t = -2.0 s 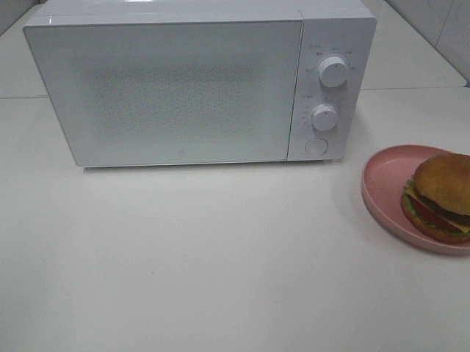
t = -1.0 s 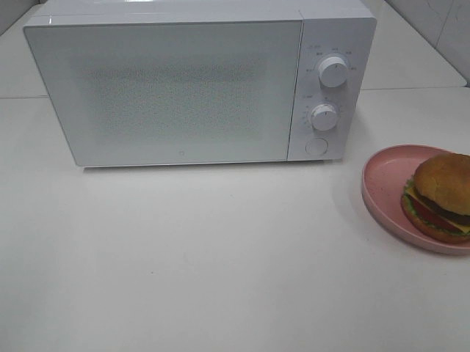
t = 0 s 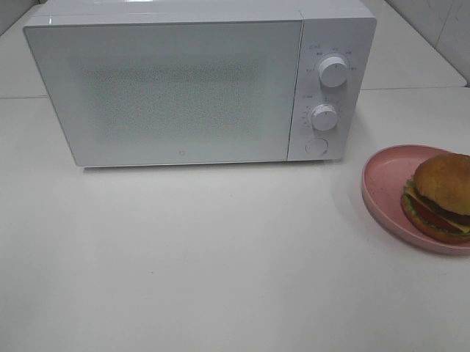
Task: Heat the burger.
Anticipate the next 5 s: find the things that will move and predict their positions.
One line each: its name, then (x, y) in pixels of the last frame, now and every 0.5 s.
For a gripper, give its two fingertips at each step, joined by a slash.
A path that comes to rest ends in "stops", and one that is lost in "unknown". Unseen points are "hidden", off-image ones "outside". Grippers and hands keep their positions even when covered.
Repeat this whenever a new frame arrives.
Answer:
right gripper: outside outside outside (430, 106)/(433, 95) (349, 148)/(352, 132) (290, 187)/(302, 168) (281, 174)/(291, 168) (297, 154)/(300, 149) (314, 151)/(317, 148) (310, 147)/(314, 144) (311, 147)/(315, 144)

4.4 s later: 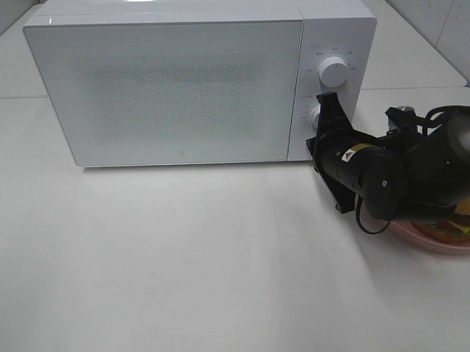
white microwave door: (173, 94) (173, 94) (173, 94) (173, 95) (173, 96) (152, 118) (116, 155) (97, 169) stops
right gripper: (310, 147)/(314, 144) (311, 147)/(315, 144) (312, 148)/(316, 145) (313, 148)/(316, 145) (312, 147)/(316, 144) (313, 146)/(317, 143) (315, 145)/(318, 142) (324, 132)/(328, 129) (289, 121)/(298, 121) (272, 171)/(280, 146) (304, 174)/(332, 171)

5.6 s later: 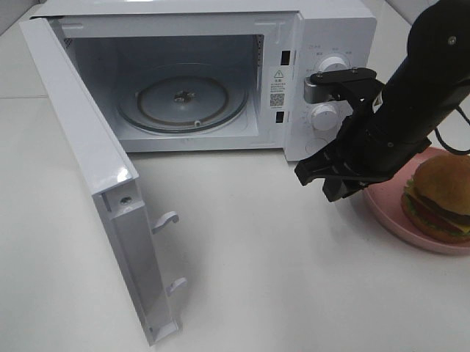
pink plate: (430, 199) (430, 199) (430, 199) (430, 199) (427, 198) (416, 189) (409, 181) (395, 176) (358, 182) (309, 180) (255, 167)
burger: (444, 198) (444, 198) (444, 198) (443, 198) (439, 195) (433, 184) (427, 175) (415, 165) (381, 168) (330, 157) (280, 137)
right gripper: (330, 200)/(351, 191) (309, 193)/(361, 179) (329, 203)/(378, 184) (345, 226)/(382, 203) (360, 222)/(376, 209) (365, 218)/(376, 205) (354, 208)/(366, 195) (343, 210)/(355, 196) (339, 224)/(347, 211) (324, 228)/(329, 215) (293, 214)/(297, 199)

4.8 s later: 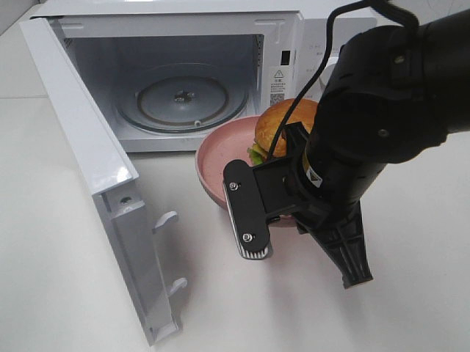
pink plate: (272, 171) (230, 162) (197, 154) (200, 143) (194, 125) (184, 111) (181, 98) (187, 95) (192, 102) stops
burger: (295, 141) (257, 132) (225, 125) (235, 116) (228, 99) (215, 89) (209, 80) (213, 79) (216, 83) stops
right gripper: (304, 220)/(308, 205) (277, 204)/(281, 191) (255, 191)/(258, 177) (253, 175)/(256, 161) (244, 152)/(248, 140) (221, 145)/(225, 133) (204, 136)/(208, 125) (197, 132)/(203, 121) (193, 141)/(205, 131) (189, 147)/(214, 133) (187, 145)/(226, 127)

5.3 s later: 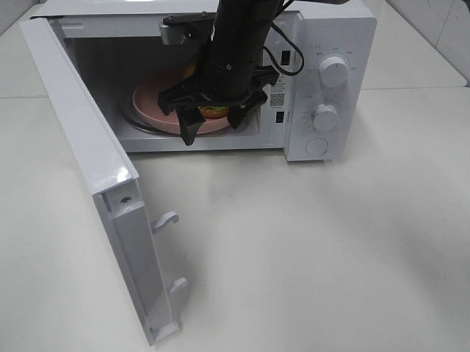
right gripper: (188, 144)/(235, 128) (216, 159)/(263, 140) (243, 175)/(290, 152) (342, 168)/(372, 148) (441, 161)/(454, 144) outside outside outside outside outside outside

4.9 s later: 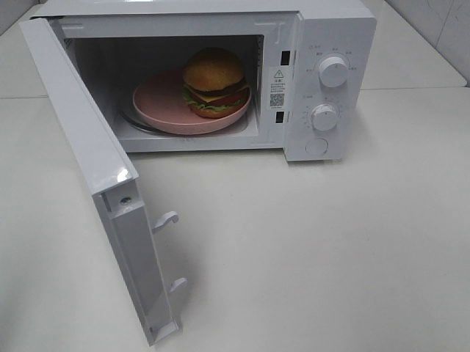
white microwave door: (94, 170) (94, 170) (94, 170) (116, 161) (141, 141) (159, 117) (173, 97) stops
left gripper: outside outside (32, 199)/(23, 173) (82, 184)/(69, 160) (146, 162)/(130, 143) (197, 142)/(181, 127) (258, 123)/(241, 113) (303, 114)/(283, 109) (289, 150)/(268, 142) (211, 189)/(210, 183) (164, 213)/(175, 207)

